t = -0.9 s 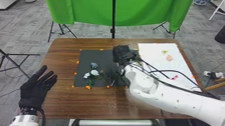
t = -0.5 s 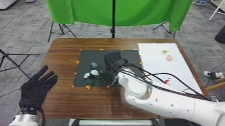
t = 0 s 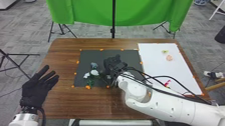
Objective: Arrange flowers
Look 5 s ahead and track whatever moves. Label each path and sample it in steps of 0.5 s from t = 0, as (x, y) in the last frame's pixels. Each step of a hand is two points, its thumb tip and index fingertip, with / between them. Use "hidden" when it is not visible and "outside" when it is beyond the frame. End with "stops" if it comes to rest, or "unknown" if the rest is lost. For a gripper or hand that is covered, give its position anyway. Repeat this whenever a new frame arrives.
pink flower head: (169, 58) (169, 58) (169, 58) hidden hidden hidden hidden hidden hidden (119, 69) (119, 69)
right hand: (109, 76)/(106, 72) (112, 76)/(105, 70) (143, 59)/(137, 53) (168, 57)/(163, 52) (170, 61)/(167, 58) (168, 61)/(166, 57) (151, 60)/(148, 56) (122, 63)/(119, 60) (121, 69)/(118, 66) (122, 73)/(117, 70) (128, 71)/(121, 65)

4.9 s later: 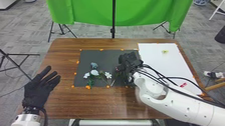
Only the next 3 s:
right hand: (124, 73)/(118, 68) (143, 59)/(136, 53) (164, 54)/(158, 48) (166, 56)/(162, 52) (159, 61)/(157, 58) (147, 68)/(145, 65) (135, 75)/(134, 71)

